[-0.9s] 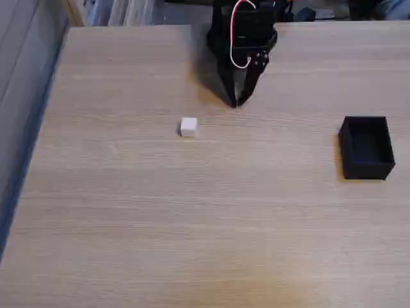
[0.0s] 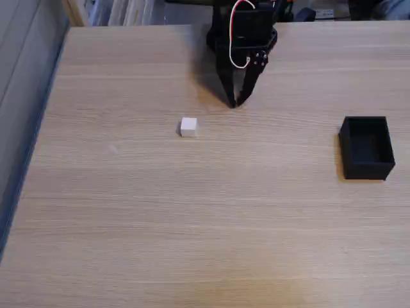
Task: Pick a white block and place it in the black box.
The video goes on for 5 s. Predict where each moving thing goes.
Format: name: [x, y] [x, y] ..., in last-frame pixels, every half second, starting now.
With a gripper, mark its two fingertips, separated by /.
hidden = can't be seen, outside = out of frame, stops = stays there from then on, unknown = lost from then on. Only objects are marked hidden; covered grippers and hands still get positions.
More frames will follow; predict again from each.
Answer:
gripper: [236, 106]/[236, 106] [235, 105]/[235, 105] [235, 106]/[235, 106] [237, 99]/[237, 99] [235, 97]/[239, 97] [211, 99]/[229, 102] [195, 101]/[220, 106] [184, 111]/[210, 117] [177, 117]/[202, 123] [172, 125]/[197, 132] [179, 123]/[205, 130]

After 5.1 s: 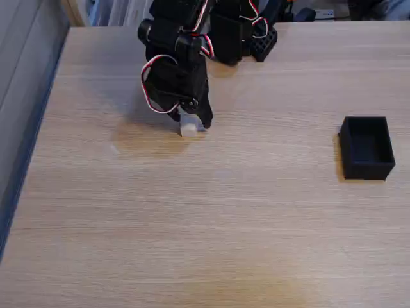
white block: [189, 127] [189, 127] [187, 124] [208, 120] [279, 105] [335, 101] [368, 116] [368, 143] [363, 154] stops
gripper: [181, 123]/[206, 129] [181, 125]/[205, 131] [182, 124]/[192, 125] [194, 120]/[205, 120] [268, 112]/[279, 108] [332, 96]/[340, 90] [364, 125]/[372, 118] [369, 137]/[388, 125] [329, 127]/[330, 127] [250, 113]/[250, 113] [234, 111]/[234, 111]

